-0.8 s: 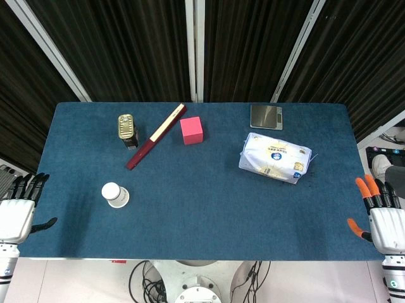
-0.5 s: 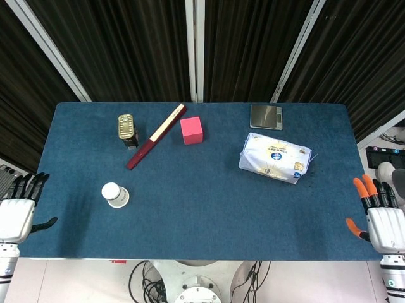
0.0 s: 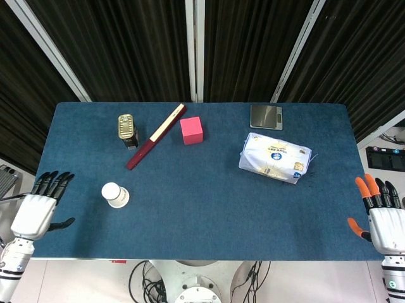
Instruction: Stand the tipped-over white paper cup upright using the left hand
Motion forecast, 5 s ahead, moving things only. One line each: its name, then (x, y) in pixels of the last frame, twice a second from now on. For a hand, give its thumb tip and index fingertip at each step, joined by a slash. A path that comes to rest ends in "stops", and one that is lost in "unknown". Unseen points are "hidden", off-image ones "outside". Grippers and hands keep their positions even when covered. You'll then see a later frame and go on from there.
white paper cup: (115, 195) (115, 195) (115, 195) (115, 195) (131, 195) (143, 197) (147, 199) (149, 199) (153, 193) stops
left robot hand: (74, 219)/(73, 175) (103, 215)/(117, 174) (113, 211)/(131, 179) (111, 206)/(124, 181) (126, 206)/(132, 182) (140, 207)/(143, 186) (144, 213)/(149, 184) (145, 218)/(152, 182) (144, 211)/(160, 180) (149, 211)/(167, 182) (152, 210)/(169, 184)
right robot hand: (349, 219)/(357, 179) (355, 218)/(364, 177) (358, 218)/(369, 177) (358, 219)/(367, 178) (357, 219)/(367, 178) (354, 219)/(363, 179) (354, 219)/(364, 179) (356, 219)/(366, 179) (359, 218)/(370, 178) stops

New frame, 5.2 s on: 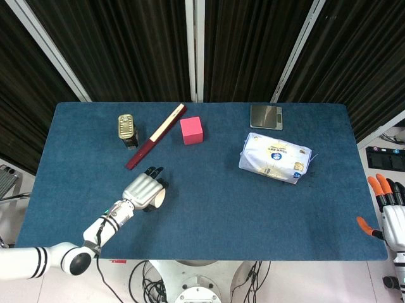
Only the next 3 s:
white paper cup: (151, 195) (158, 191) (139, 179) (132, 179) stops
left robot hand: (152, 209)/(168, 185) (159, 203)/(168, 179) (144, 187)/(142, 164) (137, 187)/(134, 165) (137, 189)/(131, 166) (133, 190)/(126, 160) (89, 191)/(80, 154)
right robot hand: (358, 218)/(369, 177) (357, 217)/(368, 177) (353, 218)/(363, 178) (354, 219)/(364, 179) (359, 220)/(370, 179) (362, 219)/(373, 179) (374, 220)/(387, 179)

